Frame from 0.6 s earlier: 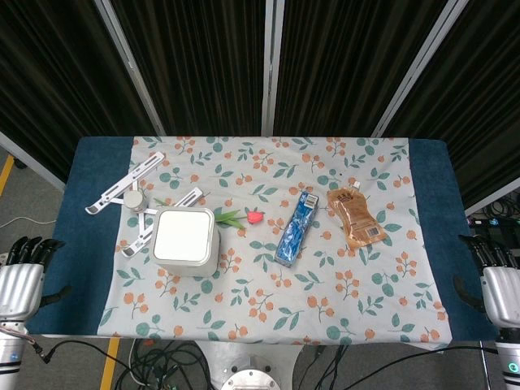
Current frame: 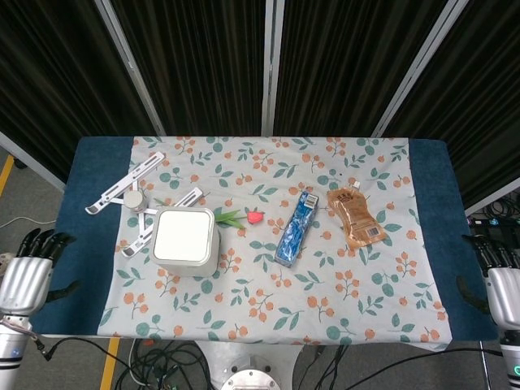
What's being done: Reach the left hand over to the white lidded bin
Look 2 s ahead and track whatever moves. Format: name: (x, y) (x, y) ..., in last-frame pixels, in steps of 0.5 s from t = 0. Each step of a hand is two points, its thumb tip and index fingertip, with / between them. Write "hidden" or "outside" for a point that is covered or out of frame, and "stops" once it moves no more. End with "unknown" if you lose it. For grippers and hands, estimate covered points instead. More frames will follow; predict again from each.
left robot hand: (78, 283)/(76, 239) (132, 276)/(147, 234) (154, 277)/(176, 239) (160, 277)/(184, 241) (149, 269)/(169, 231)
right robot hand: (458, 277)/(462, 236) (465, 273)/(472, 234) stops

